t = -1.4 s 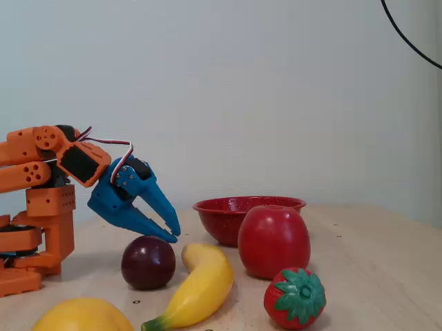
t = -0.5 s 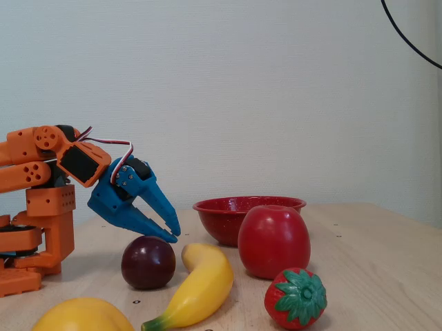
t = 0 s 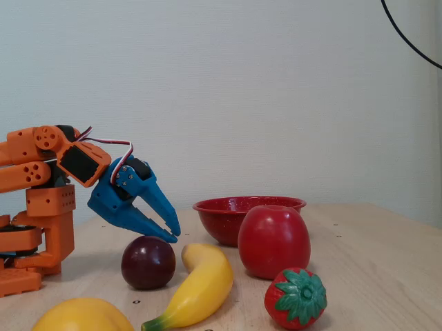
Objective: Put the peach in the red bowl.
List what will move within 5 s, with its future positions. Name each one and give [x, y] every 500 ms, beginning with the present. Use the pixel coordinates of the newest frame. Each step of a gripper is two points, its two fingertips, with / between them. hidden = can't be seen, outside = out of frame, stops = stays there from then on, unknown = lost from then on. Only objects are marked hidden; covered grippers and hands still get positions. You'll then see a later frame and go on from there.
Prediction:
blue robot gripper: [175, 241]/[178, 234] [166, 237]/[170, 231] [156, 234]/[161, 228] [139, 207]/[146, 202] [133, 177]/[141, 172] [94, 198]/[106, 193] [22, 264]/[105, 251] [6, 319]/[173, 241] [3, 329]/[185, 271] [7, 330]/[193, 298] [14, 330]/[203, 310]

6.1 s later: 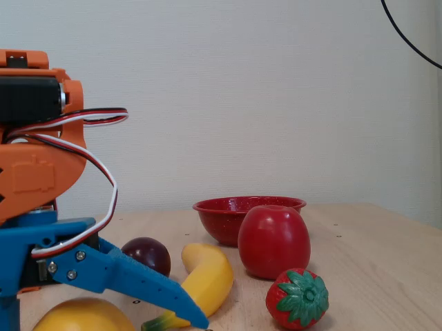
yellow-orange peach: [83, 330] [84, 330] [85, 330] [86, 320] [88, 271] [90, 221] [183, 132] [250, 83] [238, 110] [235, 185] [234, 196]
blue robot gripper: [22, 330]/[207, 326] [22, 330]/[193, 328] [21, 330]/[180, 330] [22, 324]/[169, 322] [29, 289]/[166, 276] [37, 253]/[163, 230] [147, 165]/[240, 133] [239, 110]/[281, 74] [225, 133]/[267, 103] [218, 202]/[262, 189] [227, 185]/[264, 172]

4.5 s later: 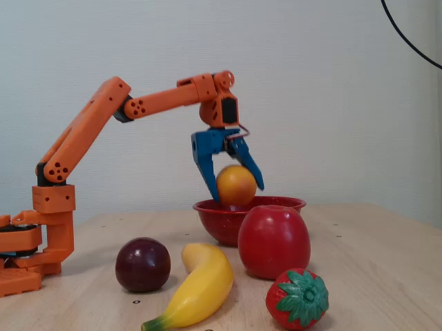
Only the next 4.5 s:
yellow-orange peach: [235, 185] [234, 196] [233, 207] [232, 216] stops
blue robot gripper: [218, 202]/[262, 189] [227, 185]/[264, 172] [237, 168]/[266, 156] [237, 153]/[258, 142] [203, 145]/[211, 140] [188, 175]/[193, 170] [179, 215]/[182, 209] [193, 217]/[195, 209] [176, 241]/[179, 234] [175, 241]/[178, 234]

